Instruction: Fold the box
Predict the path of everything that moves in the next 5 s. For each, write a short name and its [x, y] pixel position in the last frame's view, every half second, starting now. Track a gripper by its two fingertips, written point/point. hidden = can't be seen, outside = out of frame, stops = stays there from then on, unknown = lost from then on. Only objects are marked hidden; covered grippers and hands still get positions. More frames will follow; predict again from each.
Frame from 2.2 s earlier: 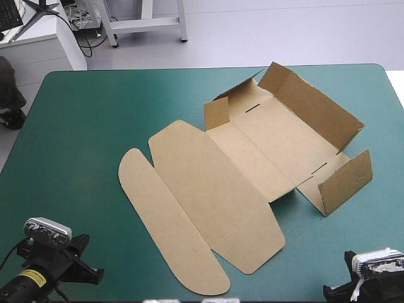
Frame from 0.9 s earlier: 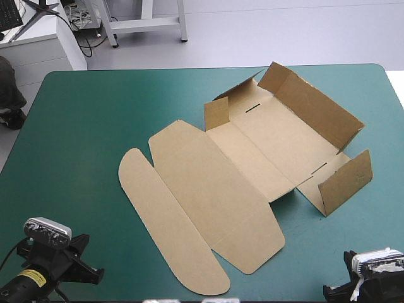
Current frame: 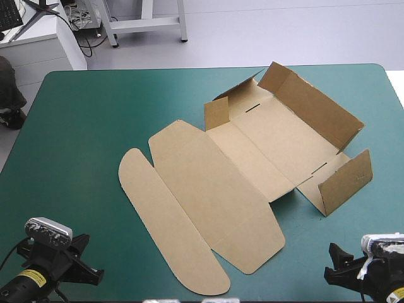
brown cardboard box: [244, 176] [244, 176] [244, 176] [244, 176] [241, 180] [241, 188] [254, 182] [218, 200] [200, 212] stops
right gripper: [330, 247]/[333, 244] [323, 224]/[328, 205] [303, 205]/[311, 190] [284, 186]/[295, 175] [286, 188]/[292, 182] [295, 165]/[298, 162] [286, 133]/[288, 130] [232, 141]/[233, 137] [208, 153]/[208, 149] [207, 152]/[209, 145] [219, 107]/[229, 93]

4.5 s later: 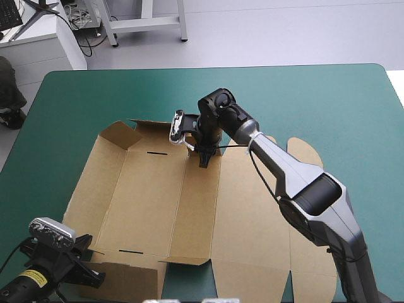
left gripper: [88, 235]/[91, 237] [88, 235]/[91, 237] [87, 235]/[92, 237] [86, 234]/[93, 238] [80, 231]/[102, 240] [49, 205]/[80, 213] [58, 170]/[82, 175] [67, 168]/[82, 175] [70, 184]/[81, 191] [80, 203]/[95, 205] [90, 209]/[97, 208]
right gripper: [207, 152]/[209, 145] [220, 103]/[230, 88] [266, 162]/[274, 151] [312, 220]/[317, 214] [338, 254]/[341, 249] [337, 253]/[340, 249] [337, 253]/[340, 249] [338, 252]/[341, 248] [339, 251]/[342, 247] stops

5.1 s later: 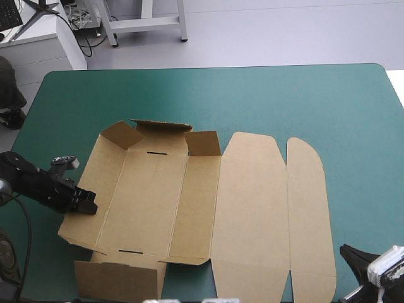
brown cardboard box: [199, 213] [199, 208] [215, 201] [223, 206] [221, 213] [220, 218] [220, 221] stops
left gripper: [92, 210]/[96, 209] [95, 198]/[98, 196] [128, 143]/[131, 145] [167, 119]/[168, 123] [184, 124]/[184, 128] [187, 133]/[186, 137] [187, 142]/[186, 146] [190, 146]/[190, 151] stops
right gripper: [340, 249]/[344, 246] [340, 247]/[343, 244] [340, 247]/[343, 243] [340, 246]/[343, 243] [340, 246]/[343, 242] [342, 244]/[346, 241] [346, 241]/[350, 238] [345, 226]/[365, 220] [345, 165]/[372, 164] [329, 111]/[357, 115] [311, 96]/[335, 96]

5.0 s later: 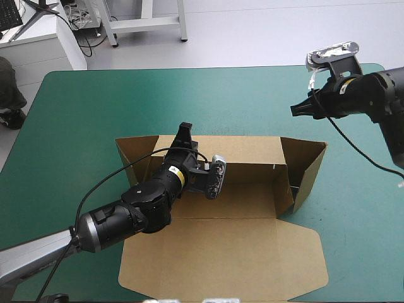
brown cardboard box: [222, 223] [222, 223] [221, 223] [220, 223] [219, 223] [219, 223] [219, 223] [218, 223] [217, 222] [218, 219] [217, 215]
left gripper: [191, 147]/[191, 151] [191, 147]/[191, 151] [191, 147]/[191, 151] [191, 147]/[191, 151] [191, 147]/[191, 151] [192, 147]/[191, 151] [192, 147]/[192, 151] [193, 147]/[192, 151] [191, 146]/[190, 151] [201, 145]/[196, 168] [191, 151]/[186, 183]
right gripper: [311, 95]/[335, 95] [295, 114]/[316, 109] [294, 137]/[310, 132] [293, 161]/[304, 155] [291, 182]/[297, 176] [284, 185]/[288, 180] [276, 184]/[280, 179] [269, 183]/[276, 178] [271, 181]/[277, 177] [266, 173]/[271, 170] [265, 165]/[270, 163]

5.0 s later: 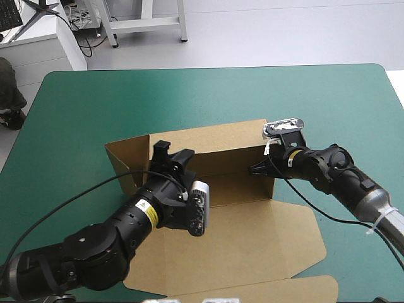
brown cardboard box: [217, 215] [234, 206] [239, 199] [237, 187] [238, 197] [237, 200] [237, 201] [239, 199] [246, 192] [253, 185] [258, 177]
left gripper: [191, 151]/[186, 184] [116, 93]/[130, 135] [79, 123]/[103, 150] [81, 179]/[89, 184] [68, 221]/[72, 223] [65, 229]/[69, 230] [64, 228]/[70, 231] [61, 227]/[73, 232] [64, 228]/[73, 232] [67, 230]/[74, 232] [69, 226]/[77, 229]
right gripper: [265, 165]/[270, 163] [278, 145]/[283, 143] [280, 126]/[284, 124] [271, 118]/[276, 117] [266, 129]/[270, 127] [263, 133]/[272, 131] [264, 129]/[279, 126] [271, 118]/[290, 114] [278, 116]/[291, 112] [285, 113]/[293, 111] [292, 110]/[297, 108]

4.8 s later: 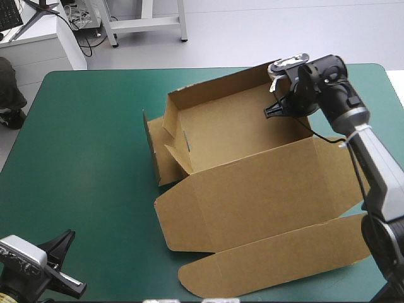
brown cardboard box: [258, 180] [258, 171] [259, 162] [258, 160] [258, 160] [258, 160] [260, 159] [261, 159] [256, 161] [233, 171] [204, 186]
left gripper: [69, 230]/[74, 232] [67, 218]/[83, 223] [64, 205]/[93, 215] [70, 170]/[104, 176] [87, 151]/[111, 154] [110, 144]/[125, 148] [134, 137]/[144, 144] [156, 132]/[162, 139] [168, 126]/[175, 126] [160, 123]/[167, 122] [136, 130]/[141, 130]
right gripper: [289, 112]/[294, 110] [297, 107]/[302, 105] [304, 103]/[309, 101] [306, 101]/[311, 99] [306, 101]/[311, 99] [306, 101]/[311, 99] [307, 101]/[312, 99] [307, 101]/[312, 99] [302, 103]/[307, 101] [276, 111]/[281, 109] [243, 124]/[248, 122]

